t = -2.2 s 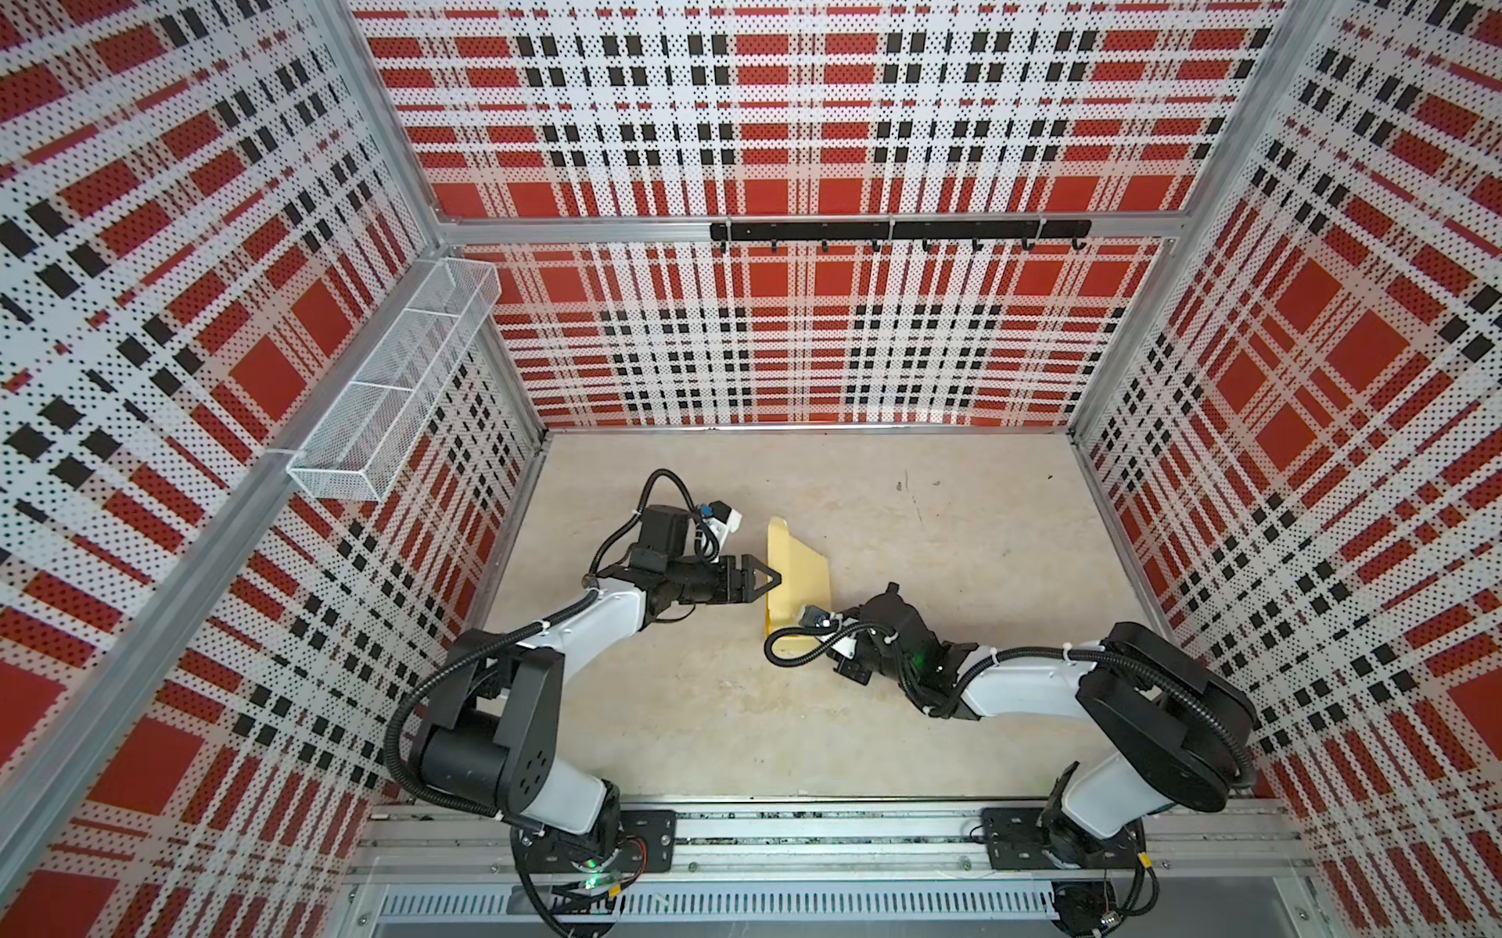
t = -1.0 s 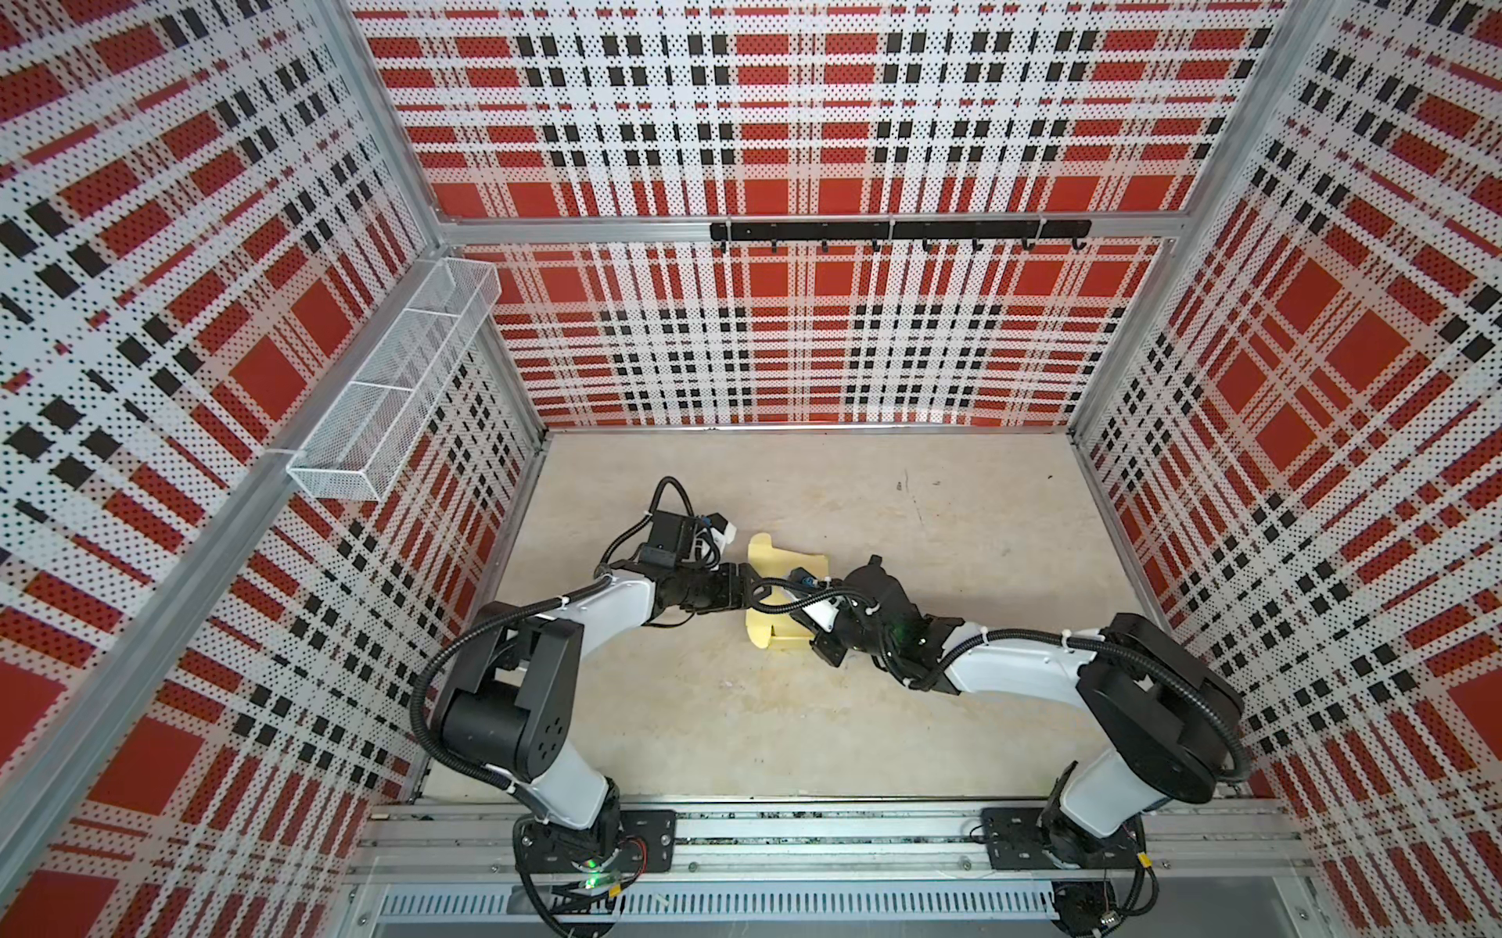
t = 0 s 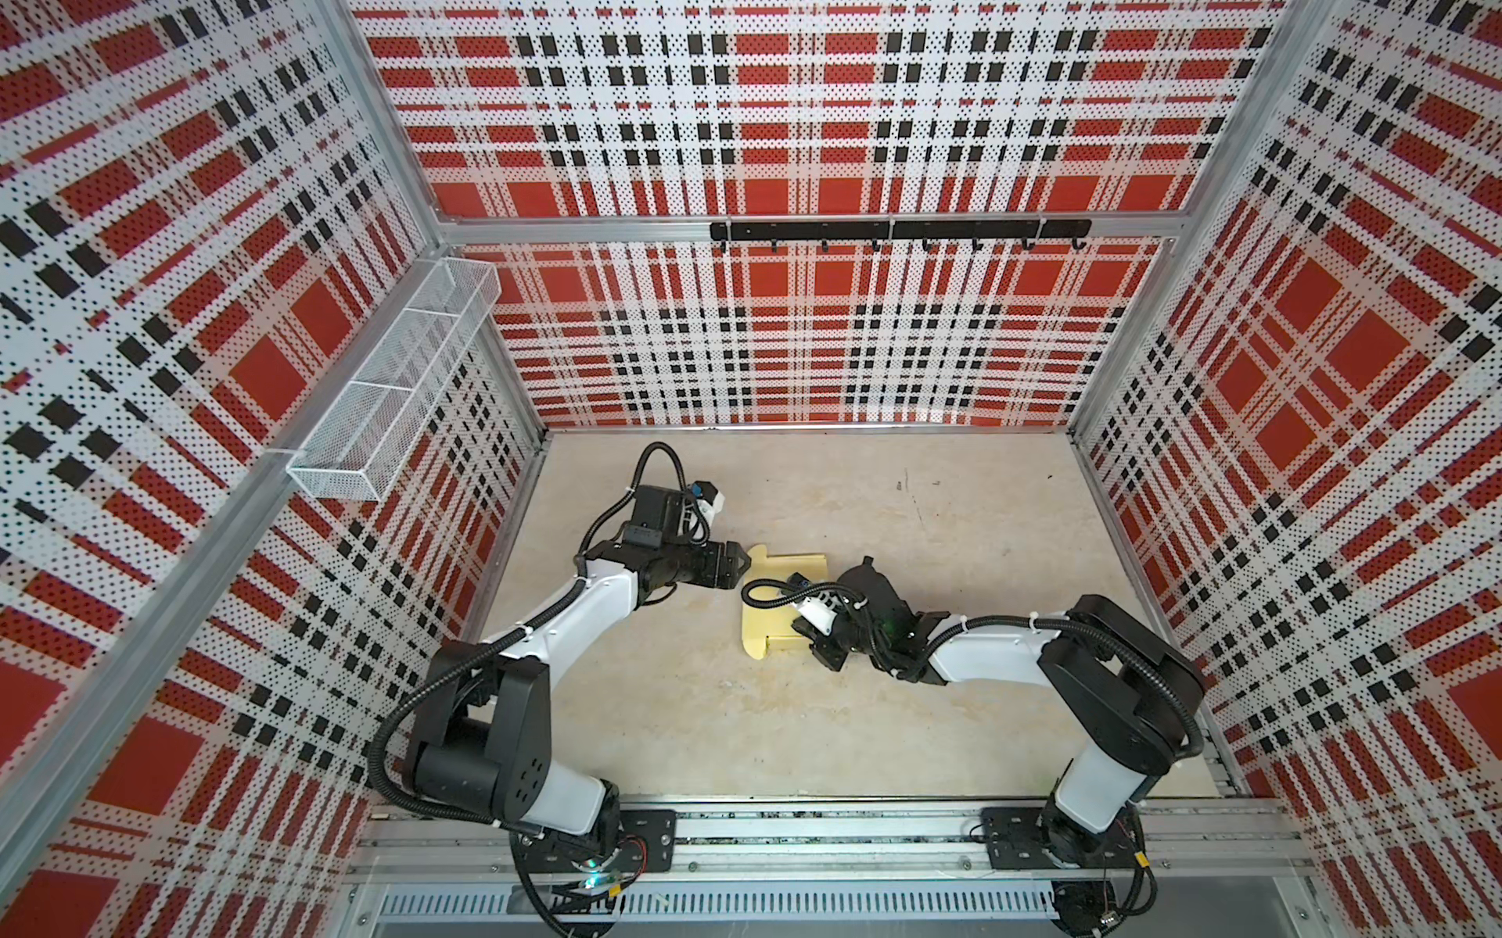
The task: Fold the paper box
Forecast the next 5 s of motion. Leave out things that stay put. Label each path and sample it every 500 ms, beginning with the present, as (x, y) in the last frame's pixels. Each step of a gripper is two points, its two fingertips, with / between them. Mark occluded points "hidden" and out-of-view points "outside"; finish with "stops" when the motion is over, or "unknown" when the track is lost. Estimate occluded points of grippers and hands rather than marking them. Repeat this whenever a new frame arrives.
yellow paper box: (784, 600) (784, 601) (786, 603) (790, 619) (791, 635) (797, 634) (811, 611) stops
left gripper: (751, 567)/(751, 560) (781, 556)/(788, 548) (772, 570)/(779, 565) (778, 590)/(785, 586) (775, 611)/(782, 606) (776, 622)/(783, 617) (781, 617)/(790, 608) (770, 596)/(777, 586) stops
right gripper: (793, 624)/(800, 614) (811, 626)/(817, 617) (842, 626)/(847, 619) (850, 634)/(855, 626) (832, 679)/(837, 671) (841, 667)/(846, 660) (862, 620)/(867, 613) (871, 614)/(875, 607) (873, 614)/(880, 607) (892, 610)/(918, 542) (874, 615)/(896, 556)

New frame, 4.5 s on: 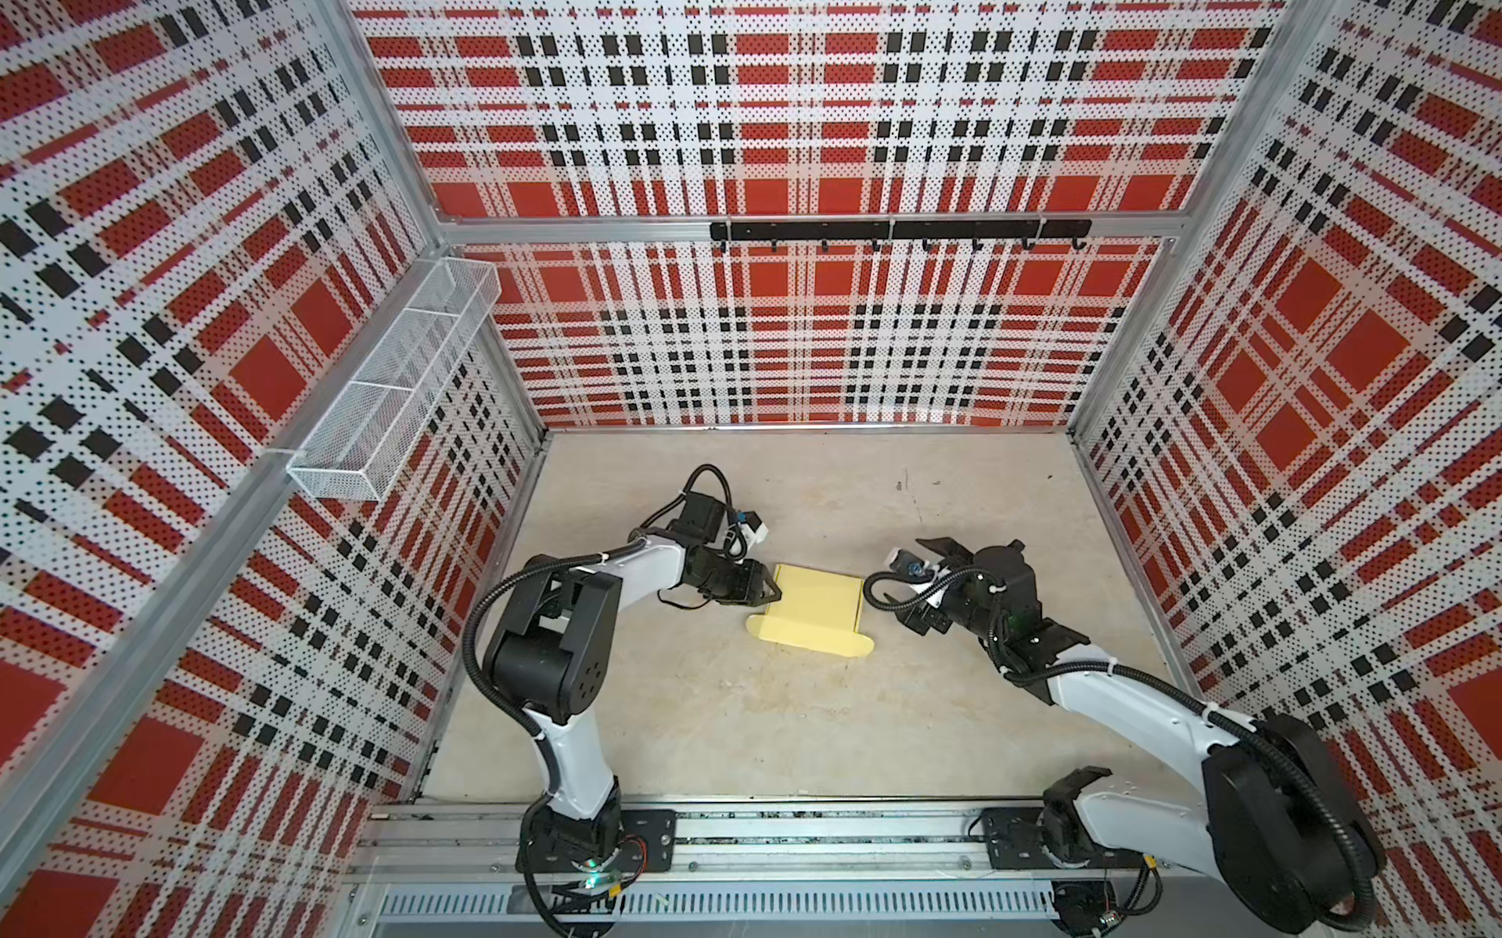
yellow paper box: (814, 610) (811, 606) (807, 602) (805, 600) (805, 600) (801, 594) (791, 579) (777, 575) (785, 572) stops
left gripper: (777, 600)/(781, 593) (773, 594)/(778, 587) (770, 588)/(774, 581) (768, 583)/(773, 577) (769, 582)/(774, 577) (764, 569)/(768, 564) (749, 539)/(751, 532) (723, 530)/(723, 525) (736, 535)/(738, 530) (742, 535)/(745, 530) (753, 536)/(758, 529)
right gripper: (892, 610)/(918, 542) (874, 615)/(896, 556) (856, 621)/(874, 571) (843, 623)/(858, 580) (837, 622)/(850, 582) (830, 617)/(842, 583) (821, 607)/(833, 579) (810, 605)/(824, 582) (808, 613)/(832, 582) stops

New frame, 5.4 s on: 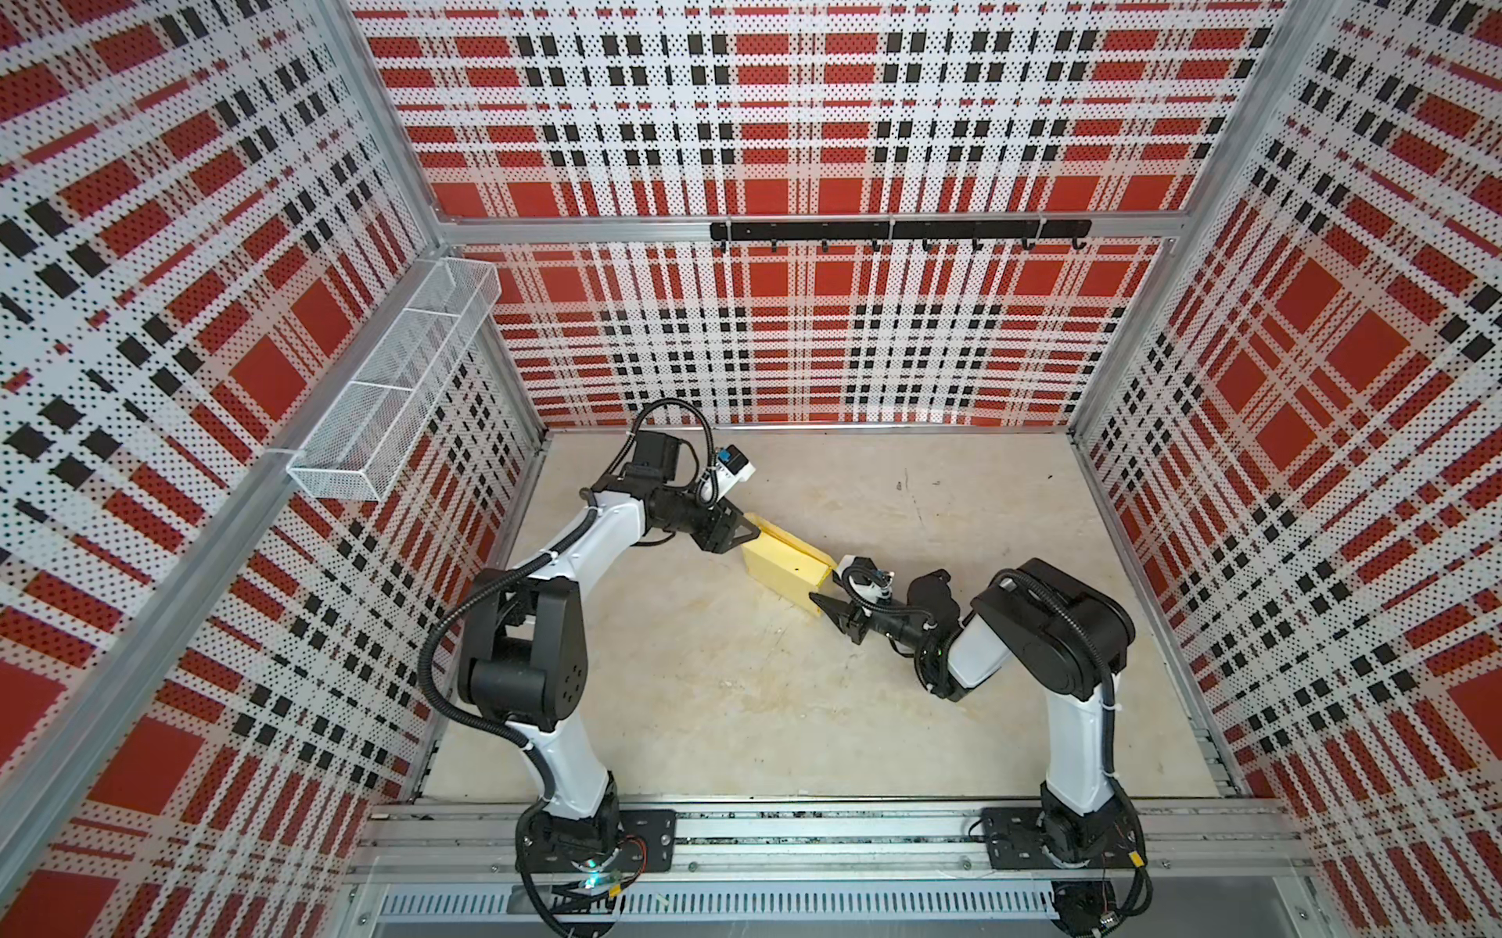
right gripper: (807, 596)/(836, 570) (811, 605)/(837, 580) (812, 611)/(838, 585) (812, 611)/(838, 586) (812, 610)/(838, 586) (812, 610)/(838, 586) (814, 612)/(840, 586) (840, 591)/(866, 567) (866, 570)/(892, 549) (845, 591)/(850, 584) (850, 584)/(852, 577)

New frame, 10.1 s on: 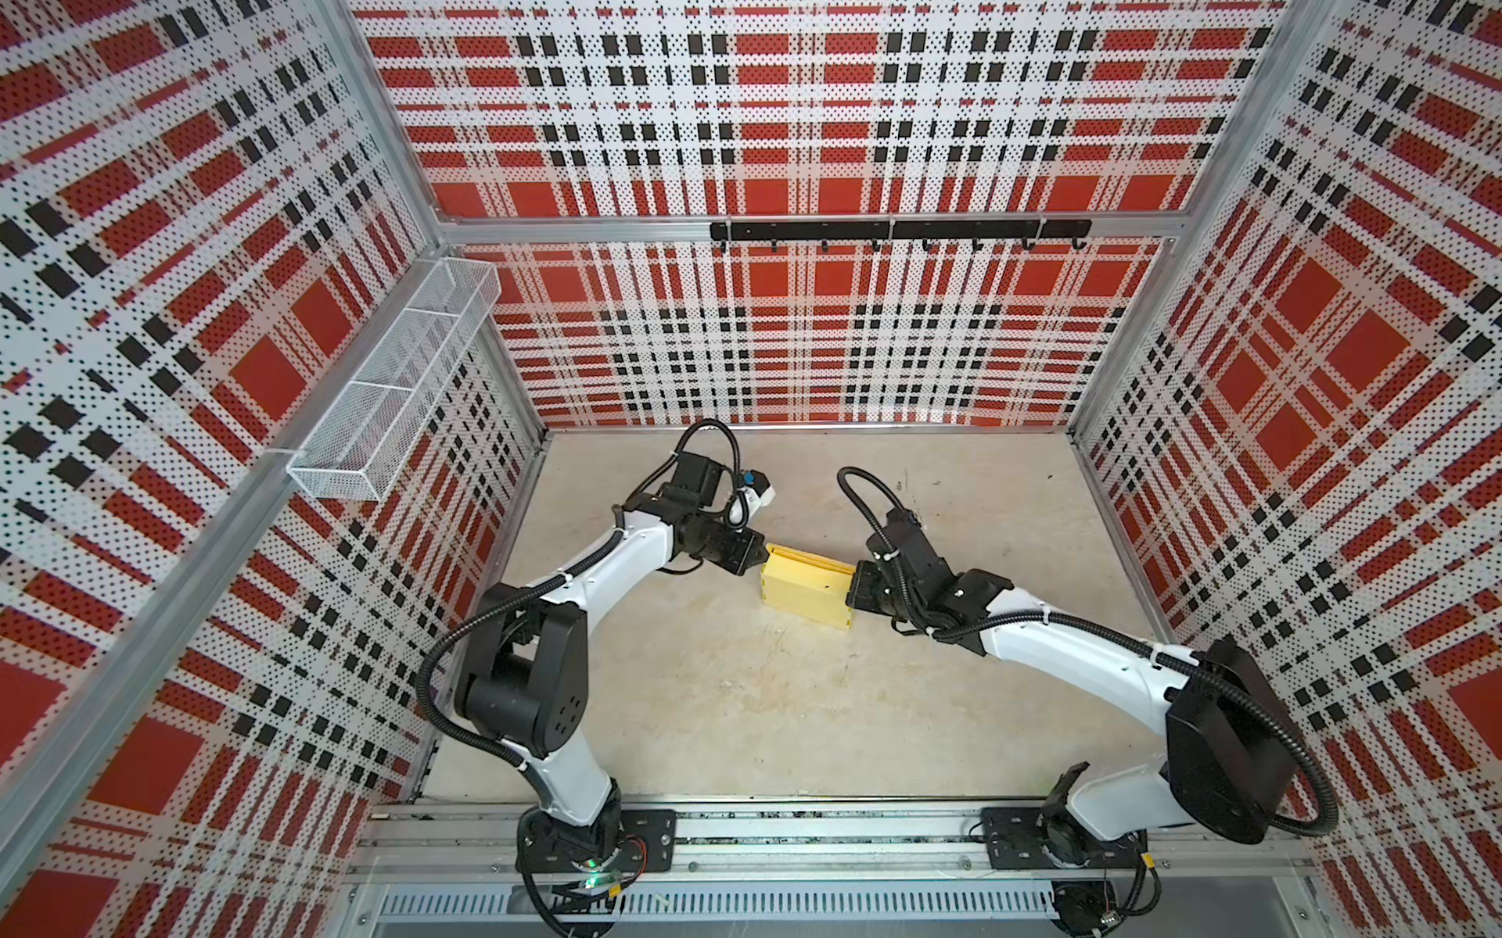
right gripper: (847, 593)/(852, 586) (847, 595)/(852, 588) (847, 596)/(852, 589) (848, 592)/(853, 585) (852, 587)/(856, 580) (862, 579)/(866, 572) (836, 544)/(840, 537) (814, 552)/(819, 545) (805, 560)/(810, 553) stops

